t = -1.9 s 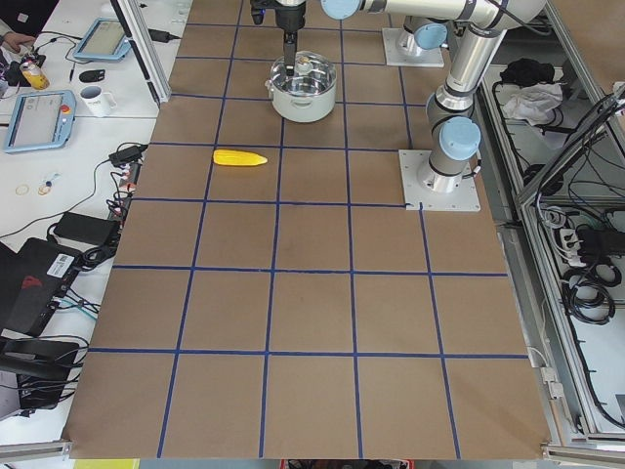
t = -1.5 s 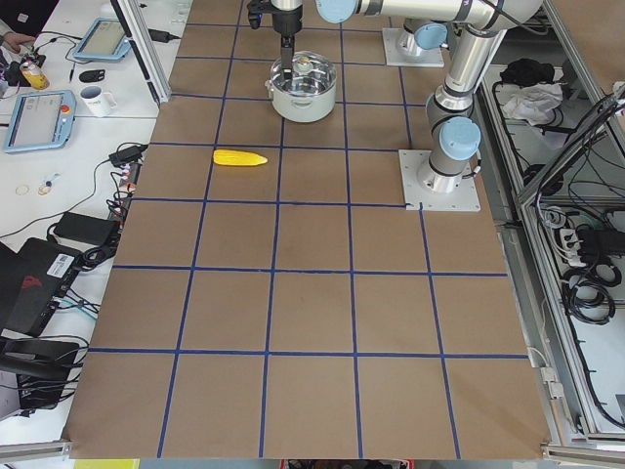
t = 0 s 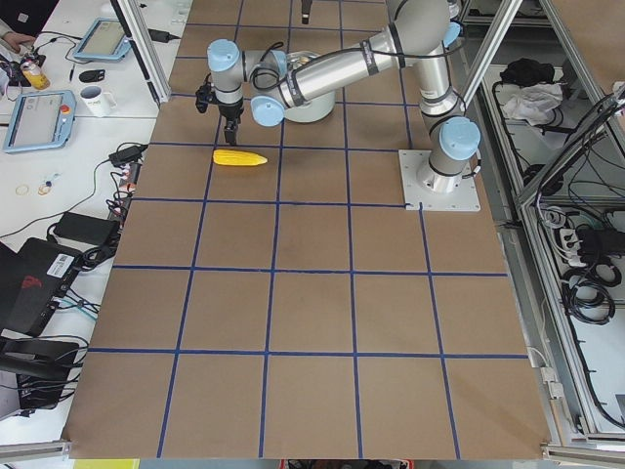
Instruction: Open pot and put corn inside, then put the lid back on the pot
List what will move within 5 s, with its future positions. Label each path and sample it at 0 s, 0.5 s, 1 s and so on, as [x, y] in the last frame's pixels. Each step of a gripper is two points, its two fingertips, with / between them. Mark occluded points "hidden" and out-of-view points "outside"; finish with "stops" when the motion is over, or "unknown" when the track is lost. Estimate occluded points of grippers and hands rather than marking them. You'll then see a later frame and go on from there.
yellow corn cob: [239, 158] [239, 159] [239, 159] [243, 150] [248, 134] [254, 119] [269, 100] [288, 81] [307, 63] [305, 72] [303, 81]
glass pot lid: [303, 73] [303, 73] [303, 73] [305, 61] [309, 41] [313, 20] hidden hidden hidden hidden hidden
robot's left gripper: [232, 150]/[236, 130] [231, 167]/[236, 147] [225, 171]/[230, 153] [223, 168]/[225, 158] [229, 162]/[231, 153] [237, 139]/[238, 131] [257, 90]/[258, 82] [282, 63]/[283, 55] [292, 72]/[294, 64] [292, 77]/[295, 70] [295, 83]/[299, 68]
robot's right gripper: [304, 35]/[307, 21] [304, 71]/[308, 55] [299, 77]/[303, 61] [298, 73]/[302, 60] [300, 72]/[303, 64] [302, 35]/[305, 27] outside outside stops

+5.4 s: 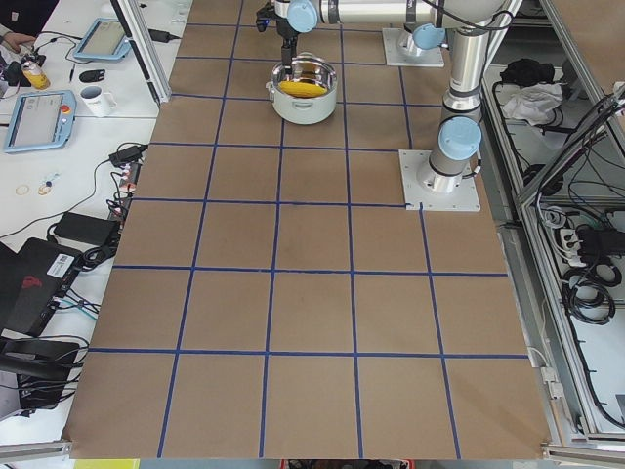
glass pot lid: hidden hidden hidden hidden [312, 55] [311, 61] [309, 67] [307, 73] stops
robot's left gripper: [289, 75]/[293, 59] [270, 81]/[268, 63] [266, 83]/[265, 64] [265, 82]/[265, 62] stops
robot's right gripper: outside outside outside [312, 23]/[315, 16] [309, 53]/[311, 45] [306, 63]/[309, 55] [305, 68]/[307, 59] [304, 71]/[306, 62] stops

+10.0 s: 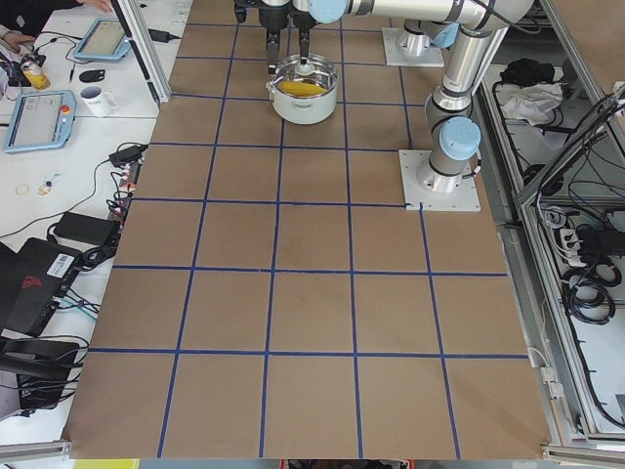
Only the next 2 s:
robot's right gripper: [303, 65]/[303, 49] [309, 26]/[311, 11] outside stops

